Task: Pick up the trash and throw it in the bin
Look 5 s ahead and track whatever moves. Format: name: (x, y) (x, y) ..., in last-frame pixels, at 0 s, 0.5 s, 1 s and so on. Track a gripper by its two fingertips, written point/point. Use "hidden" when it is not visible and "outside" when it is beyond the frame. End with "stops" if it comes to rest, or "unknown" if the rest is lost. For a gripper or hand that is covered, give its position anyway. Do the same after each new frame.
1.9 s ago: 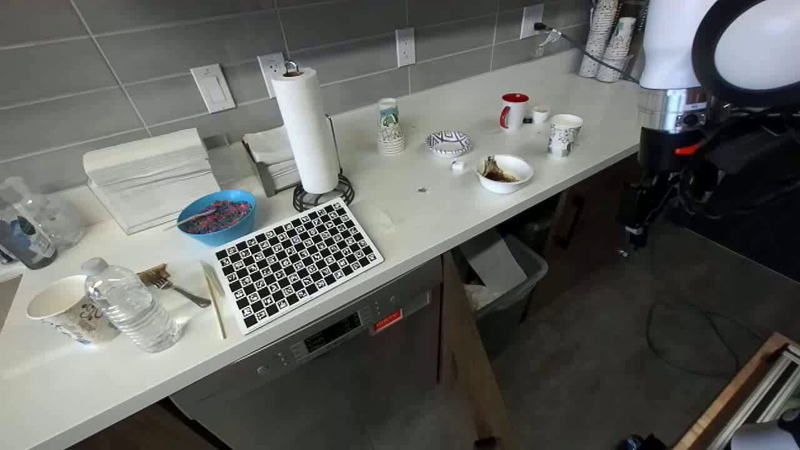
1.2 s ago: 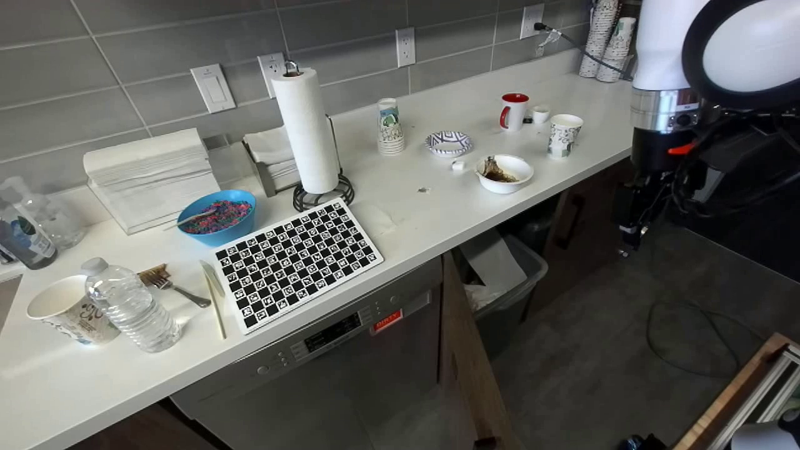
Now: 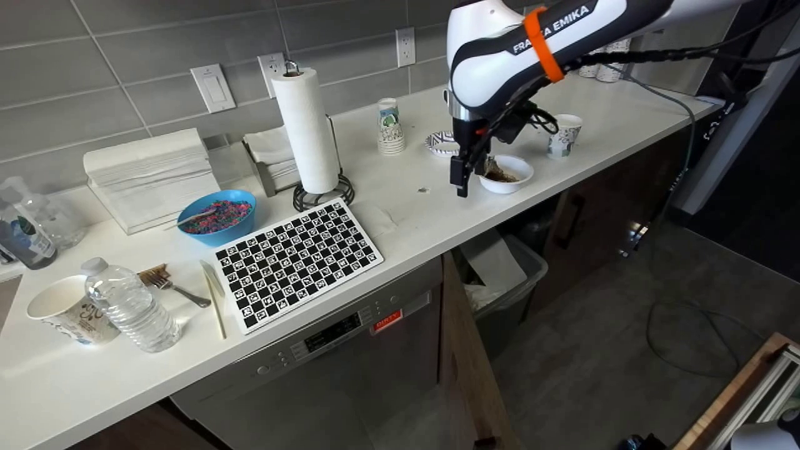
gripper: (479, 174)/(464, 194) (457, 176)/(444, 197) (443, 166)/(421, 181) (435, 172)/(412, 187) (431, 176)/(410, 190) (429, 179)/(410, 192) (426, 179)/(414, 188) (427, 180)/(416, 188) (425, 186)/(421, 189) (424, 188)/(424, 188) (418, 180)/(418, 180)

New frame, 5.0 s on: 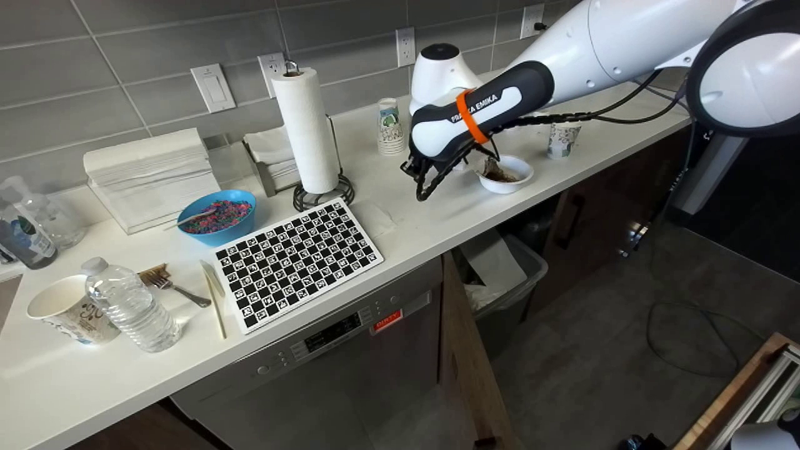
gripper: (418, 180)/(418, 180) (429, 177)/(416, 187) (433, 183)/(422, 191) (425, 188)/(424, 188) (425, 184)/(423, 185) (434, 174)/(416, 181) (447, 176)/(417, 185) (446, 180)/(415, 186) (443, 185)/(414, 188) (432, 185)/(420, 186) (426, 185)/(425, 185)

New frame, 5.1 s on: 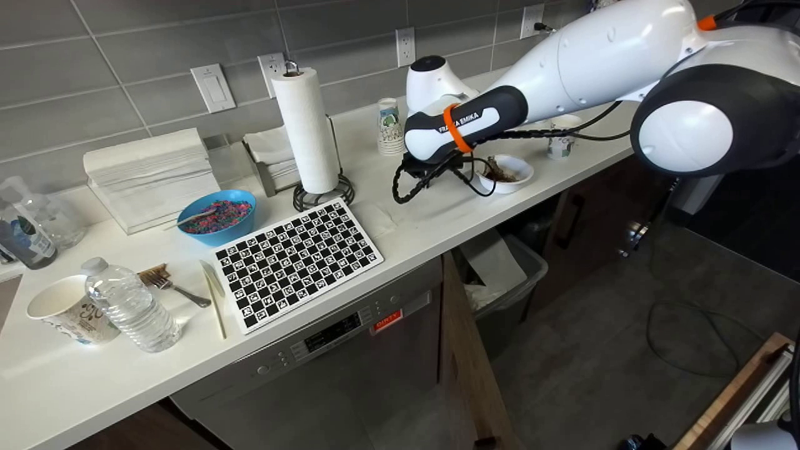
small silver wrapper scrap: hidden (424, 176) (432, 184) (463, 208) (496, 238) (530, 268) (532, 271) (533, 274) (536, 287) (531, 297) (512, 289)
gripper: (426, 184)/(425, 184) (422, 174)/(421, 175) (426, 181)/(425, 182) (457, 207)/(456, 207) (498, 241)/(498, 242) (530, 273)/(530, 274) (525, 268)/(524, 269) (525, 270)/(524, 271) (534, 288)/(533, 289) (526, 296)/(525, 296) (505, 286)/(504, 287)

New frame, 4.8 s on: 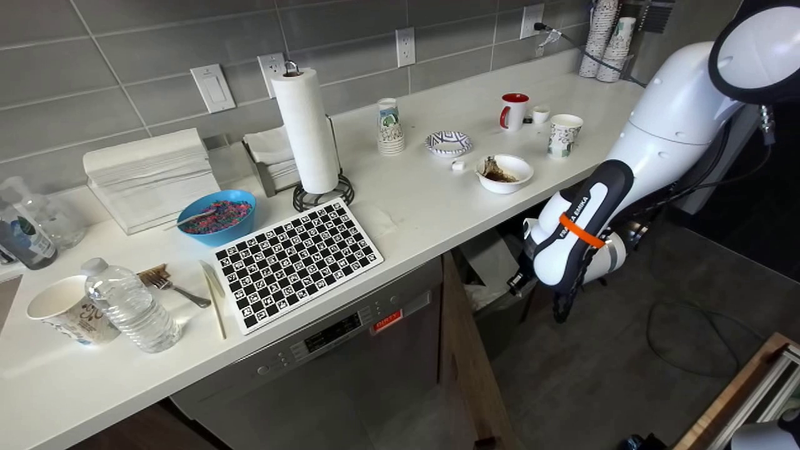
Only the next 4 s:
small silver wrapper scrap: (518, 294) (505, 281) (497, 275) (490, 270) hidden hidden hidden hidden hidden
gripper: (512, 292)/(511, 292) (500, 281)/(499, 281) (494, 274)/(493, 274) (492, 269)/(487, 271) (498, 266)/(480, 272) (519, 277)/(497, 287) (548, 273)/(524, 286) (552, 247)/(527, 262) (566, 217)/(538, 234)

